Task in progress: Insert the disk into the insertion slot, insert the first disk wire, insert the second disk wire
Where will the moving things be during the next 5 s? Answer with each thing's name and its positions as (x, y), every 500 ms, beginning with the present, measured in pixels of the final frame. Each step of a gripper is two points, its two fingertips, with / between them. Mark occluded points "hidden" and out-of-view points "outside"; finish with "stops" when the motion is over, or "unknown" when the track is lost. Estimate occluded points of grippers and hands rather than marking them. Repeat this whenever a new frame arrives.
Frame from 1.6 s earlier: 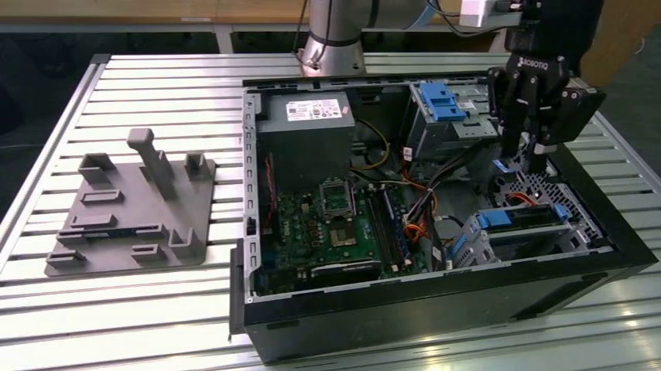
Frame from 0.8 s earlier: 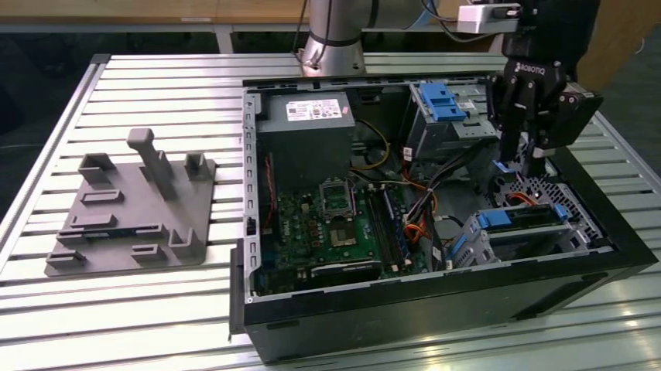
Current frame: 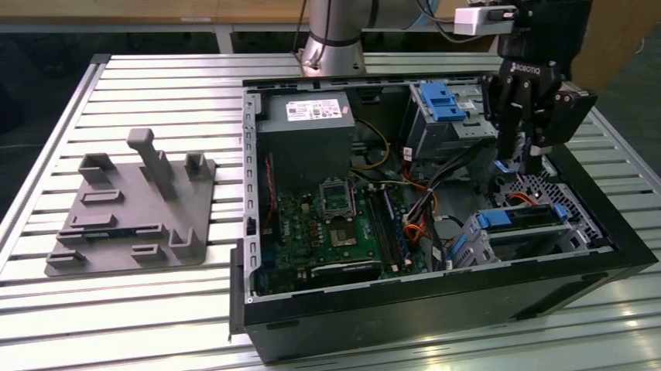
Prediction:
gripper: (502, 161)/(526, 173) (500, 163)/(523, 175) (498, 167)/(521, 179) (497, 169)/(520, 181) (497, 169)/(519, 181) (502, 173)/(513, 179) (501, 173)/(512, 179) stops

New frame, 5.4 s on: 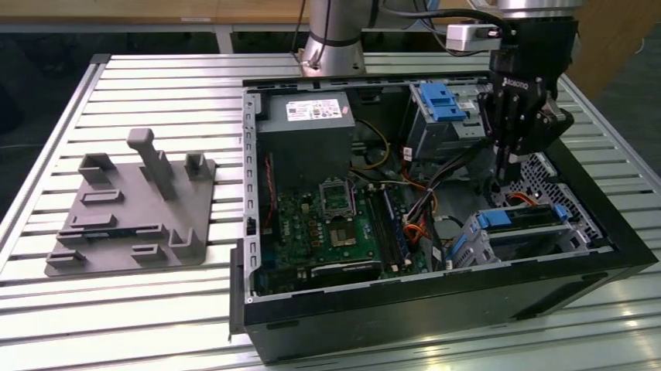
gripper: (502, 178)/(507, 181) (504, 179)/(507, 180) (506, 179)/(508, 180) (508, 179)/(511, 180) (512, 178)/(515, 180) (516, 181)/(518, 182) (513, 180)/(515, 181) (506, 174)/(508, 176) (503, 173)/(505, 175) (504, 174)/(506, 176) (509, 172)/(511, 174)

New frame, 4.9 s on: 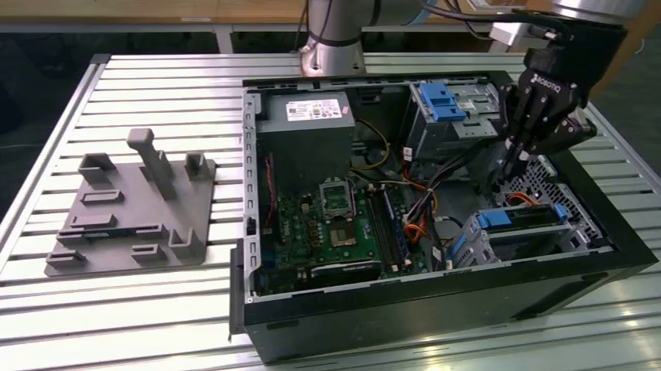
black SATA cable with blue connector: (496, 180) (496, 181) (497, 183) (500, 185) (504, 188) (506, 191) stops
gripper: (509, 172)/(511, 174) (509, 173)/(511, 175) (511, 177)/(513, 179) (513, 182)/(516, 184) (516, 187)/(518, 189) (517, 189)/(519, 192) (515, 188)/(517, 191) (517, 191)/(519, 193) (519, 190)/(521, 193) (521, 190)/(523, 192) (524, 189)/(526, 191)

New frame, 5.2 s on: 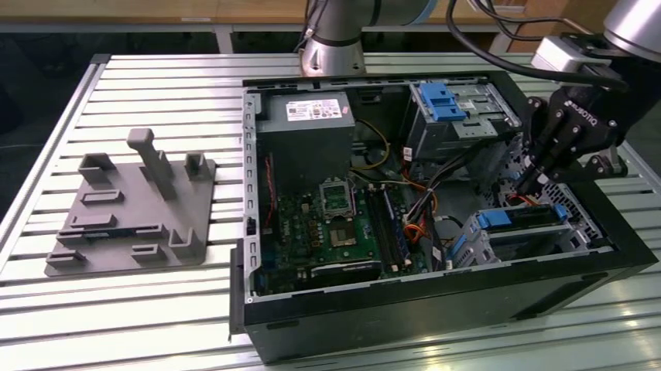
gripper: (524, 189)/(527, 192) (524, 189)/(526, 192) (525, 191)/(527, 194) (525, 191)/(527, 194) (523, 192)/(525, 194) (524, 194)/(526, 197) (527, 198)/(529, 201) stops

